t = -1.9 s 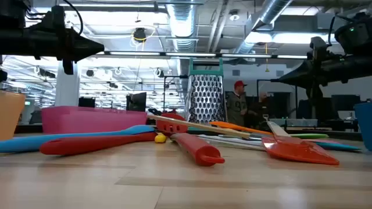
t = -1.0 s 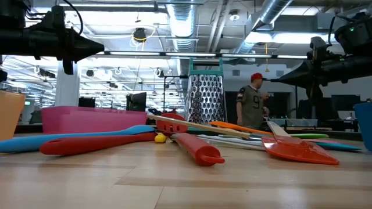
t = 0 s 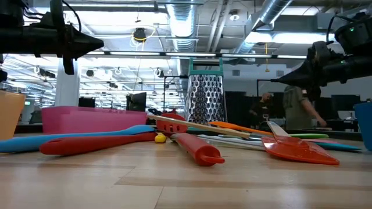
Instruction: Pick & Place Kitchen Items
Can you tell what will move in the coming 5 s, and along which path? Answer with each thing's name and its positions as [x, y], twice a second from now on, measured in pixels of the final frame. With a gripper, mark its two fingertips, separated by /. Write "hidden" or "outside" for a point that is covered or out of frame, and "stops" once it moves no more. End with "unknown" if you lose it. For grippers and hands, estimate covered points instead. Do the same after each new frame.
red spatula with wooden handle: [294, 145] [294, 145] [294, 145] [294, 145] [294, 145] [294, 145] [294, 145] [294, 145] [294, 145] [316, 139] hidden
robot's left gripper: [104, 44]/[104, 43] [97, 20]/[97, 20] [92, 7]/[92, 7] outside [100, 12]/[99, 12] [101, 19]/[101, 19] [102, 25]/[102, 24] [106, 47]/[106, 46] stops
robot's right gripper: [279, 81]/[279, 81] [278, 81]/[279, 81] [277, 69]/[277, 69] [278, 14]/[278, 15] [267, 45]/[267, 45] [285, 79]/[289, 81] [254, 103]/[275, 106] [257, 116]/[279, 117] [261, 133]/[280, 136] [261, 133]/[265, 134] [248, 67]/[251, 69]

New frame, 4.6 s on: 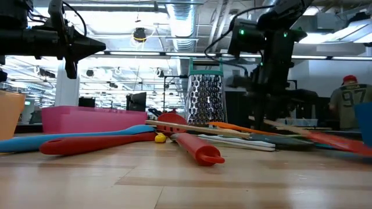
red spatula with wooden handle: [321, 138] hidden hidden hidden [235, 10] [271, 21] [328, 24] [366, 48] [365, 62] [366, 72] [366, 78]
robot's right gripper: [258, 129]/[263, 130] [245, 45]/[248, 49] outside outside outside outside [296, 20]/[300, 24] [351, 60]/[357, 62] [353, 73]/[358, 76] outside outside

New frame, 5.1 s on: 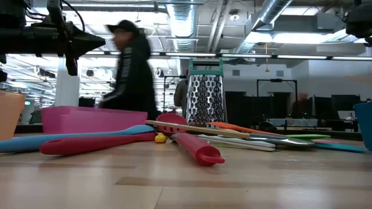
red spatula with wooden handle: [366, 80] [366, 95] [366, 104] stops
robot's right gripper: outside outside [317, 43]/[330, 51] [260, 73]/[267, 78] [245, 103]/[251, 108] [236, 123]/[241, 125] [243, 133]/[247, 134] [239, 134]/[242, 135] [241, 131]/[241, 131] [227, 62]/[228, 64] outside

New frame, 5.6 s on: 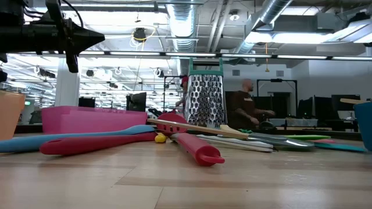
robot's right gripper: outside outside outside outside/[328, 3] outside outside outside outside outside outside outside

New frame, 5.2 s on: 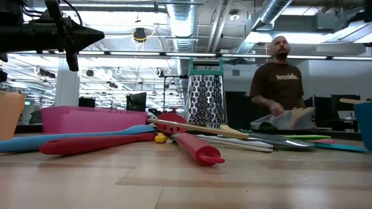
pink silicone spatula: [291, 139] [291, 139] [291, 139] [291, 139] [291, 139] [291, 139] [288, 138] [287, 138] [270, 117] [264, 87] hidden
robot's right gripper: [366, 23]/outside [299, 52]/[309, 63] [279, 104]/[283, 107] [272, 111]/[274, 114] [281, 129]/[283, 129] [288, 143]/[289, 143] [291, 146]/[292, 145] [287, 142]/[288, 142] [273, 118]/[274, 119] [267, 87]/[268, 89] [248, 12]/[248, 16]

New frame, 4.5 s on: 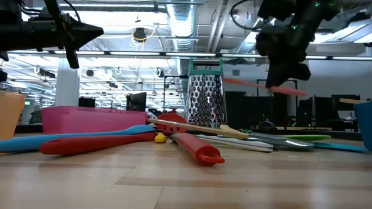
pink silicone spatula: [264, 87] hidden hidden hidden [301, 1] [335, 19] [358, 57] [367, 87] hidden hidden hidden
robot's right gripper: [267, 87]/[268, 89] [248, 12]/[248, 16] outside outside outside outside outside outside outside outside [337, 45]/[345, 53]

